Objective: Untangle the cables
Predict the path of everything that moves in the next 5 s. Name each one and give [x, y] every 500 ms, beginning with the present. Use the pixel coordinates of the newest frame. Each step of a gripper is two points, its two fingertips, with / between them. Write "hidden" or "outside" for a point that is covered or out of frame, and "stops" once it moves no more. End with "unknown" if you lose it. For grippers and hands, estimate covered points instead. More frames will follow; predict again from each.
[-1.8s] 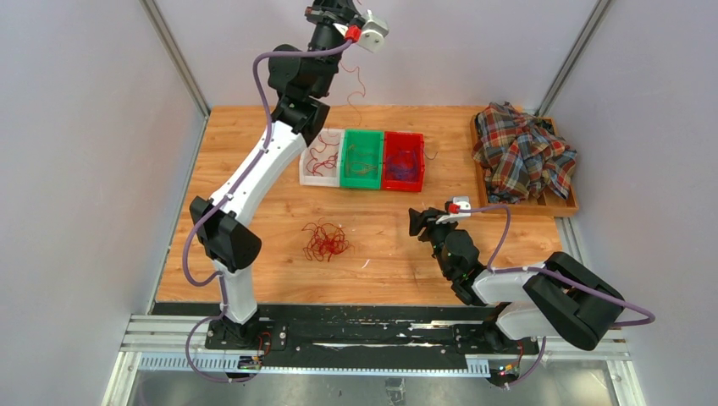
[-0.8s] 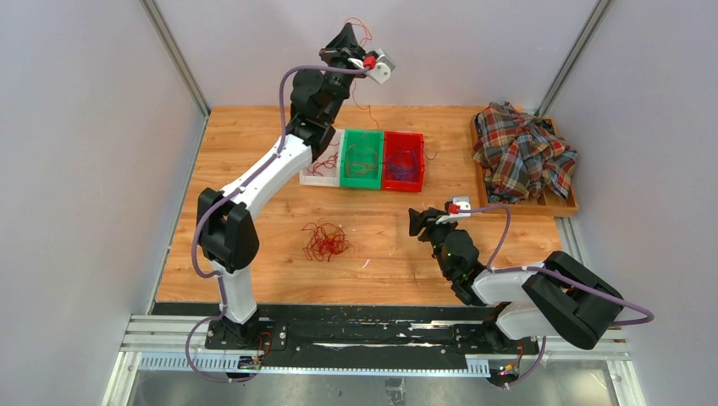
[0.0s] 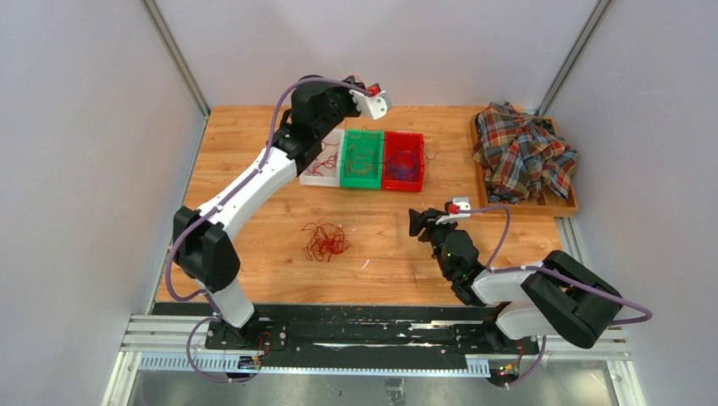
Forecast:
thin orange cable: [362, 148] [362, 162] stops
thin yellow-orange cable: [326, 240] [326, 240] [326, 240] [326, 240] [326, 240] [326, 240] [326, 240] [326, 240] [326, 239] [328, 235] [336, 216]
robot's left gripper: [354, 79]/[354, 79] [366, 116]/[366, 116] [365, 130]/[365, 130] [364, 148]/[364, 148] [375, 125]/[378, 142] [360, 130]/[363, 157] [333, 212]/[332, 227] [341, 220]/[338, 231] [338, 223]/[336, 228] [339, 217]/[339, 217] [348, 182]/[348, 182]

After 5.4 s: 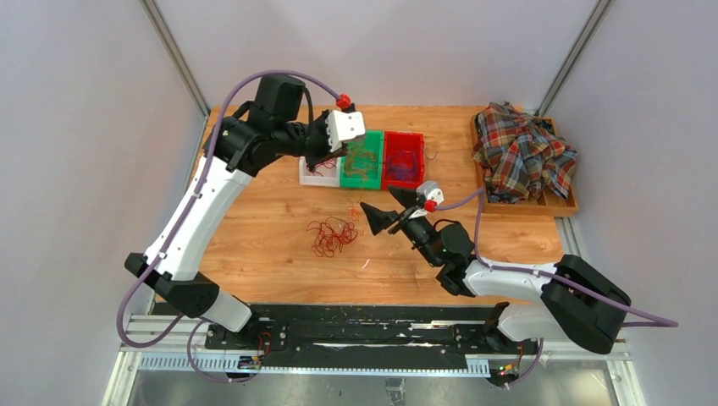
thin yellow-orange cable: [349, 197] [361, 186] [365, 177] [359, 160] stops
robot's left gripper: [348, 154]/[348, 154] [354, 141]/[354, 141] [351, 121]/[351, 121] [353, 111]/[353, 111] [365, 109]/[365, 109] [361, 96]/[361, 96] [364, 123]/[364, 123] [364, 143]/[364, 143] [364, 158]/[364, 158] [363, 148]/[369, 165] [337, 159]/[344, 188]
robot's right gripper: [362, 201]/[386, 185] [342, 195]/[365, 176] [361, 216]/[382, 201] [380, 223]/[399, 212] [393, 222]/[418, 212] [395, 220]/[420, 211] [396, 220]/[421, 212] stops

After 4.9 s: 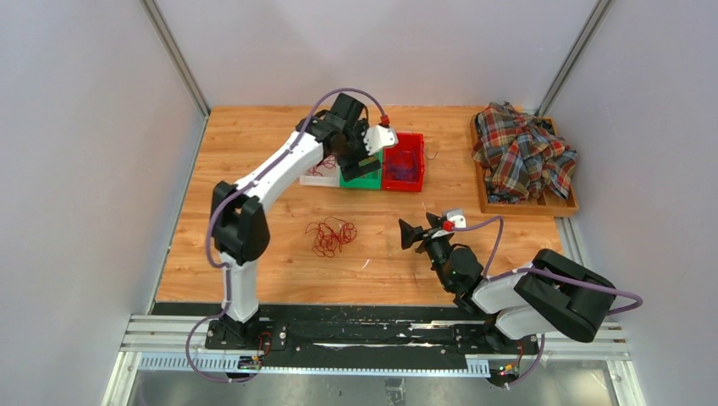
tangled red cable: [331, 236] [331, 236] [330, 234] [324, 221] [322, 210] [328, 223] [331, 221] [332, 210] [335, 214] [335, 213] [337, 203]
robot's left gripper: [351, 149]/[359, 176] [315, 203]/[317, 224] [309, 213]/[313, 230] [310, 217]/[310, 217] [317, 195]/[317, 195] [316, 188]/[316, 188] [322, 190]/[322, 190] [326, 192]/[326, 192] [334, 191]/[334, 191] [339, 179]/[339, 179] [336, 146]/[336, 146]
robot's right gripper: [400, 218]/[425, 212] [400, 219]/[424, 213] [401, 219]/[424, 213] [397, 221]/[420, 213] [349, 194]/[374, 174] [334, 211]/[353, 187] [330, 211]/[347, 187] [331, 203]/[349, 184] [323, 199]/[341, 180] [324, 209]/[342, 193] [330, 228]/[347, 215]

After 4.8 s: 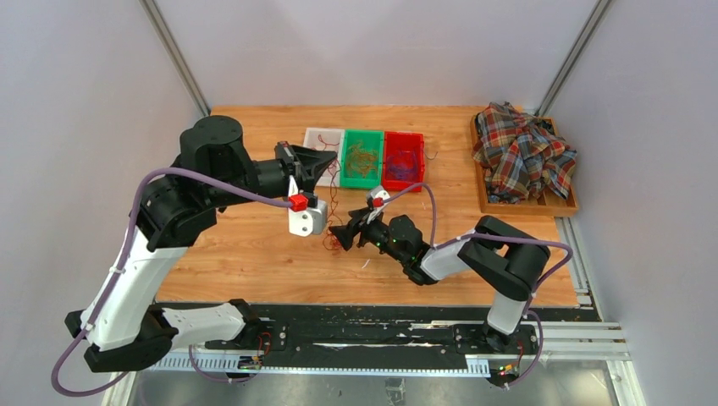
tangled red cable: [334, 212] [339, 190] [334, 172] [339, 176] [336, 180] [334, 153] [314, 145] [304, 147] [314, 222] [314, 252] [309, 256]
robot's left gripper: [336, 157]/[336, 157] [330, 118]/[330, 118] [317, 96]/[317, 96] [322, 103]/[322, 103] [321, 100]/[321, 100] [310, 66]/[310, 66] outside outside [298, 133]/[298, 133] [226, 179]/[233, 198] [300, 207]/[298, 240]
robot's right gripper: [330, 227]/[347, 213] [334, 231]/[351, 218] [342, 232]/[362, 218] [345, 225]/[367, 201] [318, 216]/[335, 194] [323, 227]/[333, 217] [334, 235]/[348, 225] [340, 233]/[359, 219] [341, 225]/[359, 208] [350, 232]/[368, 215] [354, 231]/[373, 215]

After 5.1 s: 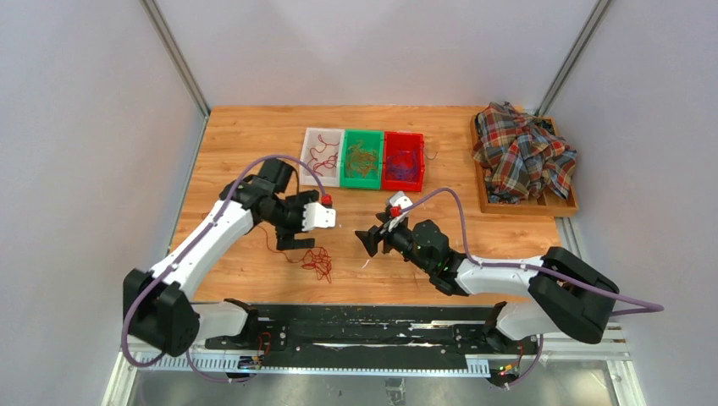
tangled red cable: [309, 257] [303, 254] [306, 239] [312, 220] [304, 229] [310, 225] stops
robot's left gripper: [306, 216]/[304, 247] [321, 242]/[319, 258] [321, 245]/[321, 245] [319, 206]/[319, 206] [319, 210]/[319, 210] [322, 208]/[322, 208] [324, 204]/[324, 204] [326, 202]/[326, 203] [327, 202]/[327, 202] [329, 202]/[329, 202] [334, 204]/[334, 204]
robot's right gripper: [356, 231]/[375, 215] [368, 230]/[386, 217] [369, 235]/[388, 221] [345, 226]/[364, 206] [331, 226]/[348, 205] [334, 225]/[349, 208] [338, 220]/[352, 206] [343, 214]/[356, 202] [346, 214]/[364, 200] [351, 206]/[366, 196] [340, 202]/[360, 190]

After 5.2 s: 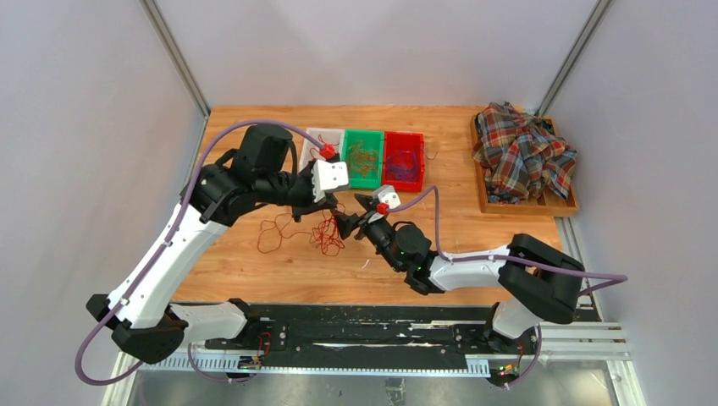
tangled red cable: [310, 232] [315, 233] [330, 228] [321, 233] [311, 238] [305, 240] [304, 238] [303, 236] [305, 231] [311, 218] [299, 187]
robot's left gripper: [337, 206]/[337, 206] [339, 201]/[339, 201] [316, 184]/[316, 184] [272, 153]/[272, 153] [283, 171]/[283, 171] [299, 180]/[299, 180] [301, 182]/[301, 182] [303, 181]/[303, 182] [305, 178]/[305, 178] [301, 162]/[301, 162] [275, 106]/[275, 106]
robot's right gripper: [332, 207]/[354, 194] [337, 209]/[355, 200] [374, 220]/[386, 217] [399, 216]/[411, 217] [347, 200]/[366, 186] [307, 216]/[313, 193] [304, 214]/[307, 199] [311, 206]/[314, 200] [309, 207]/[315, 201] [332, 219]/[339, 212] [349, 228]/[357, 222]

